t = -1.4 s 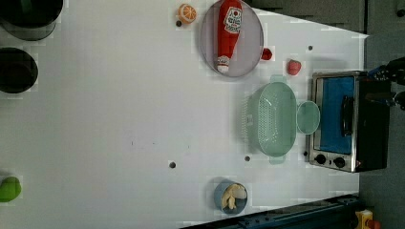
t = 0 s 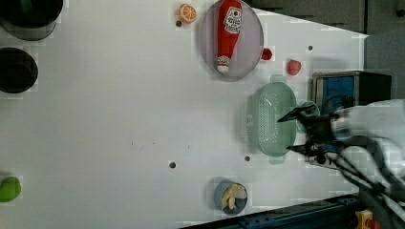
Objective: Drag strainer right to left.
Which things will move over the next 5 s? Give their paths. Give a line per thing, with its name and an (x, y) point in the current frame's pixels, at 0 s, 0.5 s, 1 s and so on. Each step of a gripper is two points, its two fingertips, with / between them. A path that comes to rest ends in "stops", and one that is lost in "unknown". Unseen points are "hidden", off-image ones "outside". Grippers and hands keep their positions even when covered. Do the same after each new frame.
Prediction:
green oval strainer: (271, 120) (271, 121) (271, 122) (260, 121) (242, 119) (223, 118) (207, 116) (186, 120) (166, 125) (155, 127) (149, 128)
black robot gripper: (278, 121)/(287, 148) (270, 118)/(275, 147) (261, 116)/(263, 146) (246, 114)/(246, 145) (224, 112)/(225, 143) (199, 111)/(202, 140) (184, 108)/(187, 139) (162, 110)/(164, 143) (142, 116)/(145, 150) (138, 125)/(144, 157) (135, 130)/(144, 162)

